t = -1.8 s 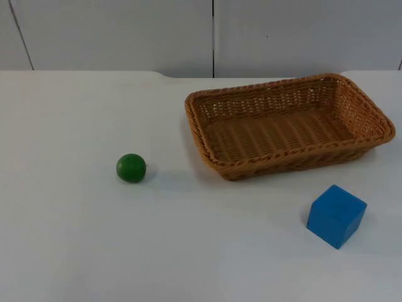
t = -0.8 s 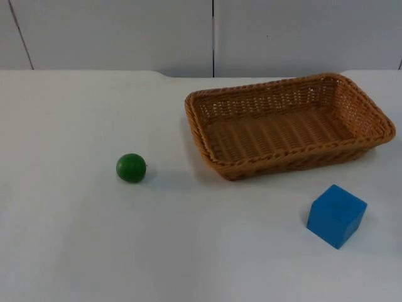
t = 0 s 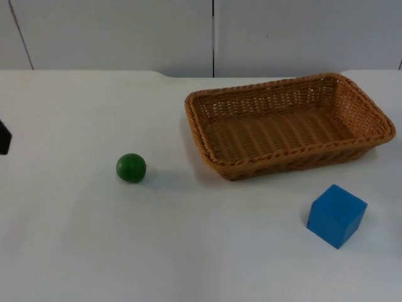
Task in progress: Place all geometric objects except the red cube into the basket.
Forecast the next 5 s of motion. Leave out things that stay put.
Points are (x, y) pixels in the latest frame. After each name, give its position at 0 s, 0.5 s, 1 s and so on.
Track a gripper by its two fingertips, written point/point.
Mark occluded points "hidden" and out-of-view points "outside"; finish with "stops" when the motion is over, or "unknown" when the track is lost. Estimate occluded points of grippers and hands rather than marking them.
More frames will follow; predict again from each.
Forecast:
green ball: (131, 168) (131, 168) (131, 168) (131, 168) (126, 112) (137, 70) (216, 82) (246, 128) (244, 149) (239, 158) (238, 160)
robot's left gripper: outside (43, 128)/(100, 134) (111, 154)/(156, 165) (118, 173)/(159, 186) (122, 158)/(145, 163) (114, 74)/(140, 78) (216, 73)/(240, 80) (239, 127)/(261, 135) (225, 131)/(269, 146) (204, 38)/(260, 50) (118, 81)/(179, 96)

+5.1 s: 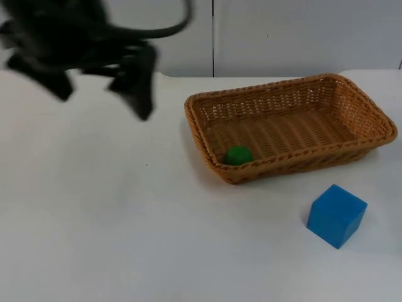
blue cube: (337, 216) (337, 216) (337, 216) (337, 216) (337, 216) (353, 179) (363, 139) (334, 127) (304, 116) (297, 119) (295, 123)
robot's left gripper: (81, 96)/(143, 110) outside outside outside outside outside outside outside stops
robot's right gripper: outside outside outside outside (330, 222)/(380, 198) (331, 216)/(357, 203) (382, 144)/outside (354, 119)/(384, 110) (298, 105)/(324, 99) (284, 130)/(318, 121) (313, 18)/(362, 9)

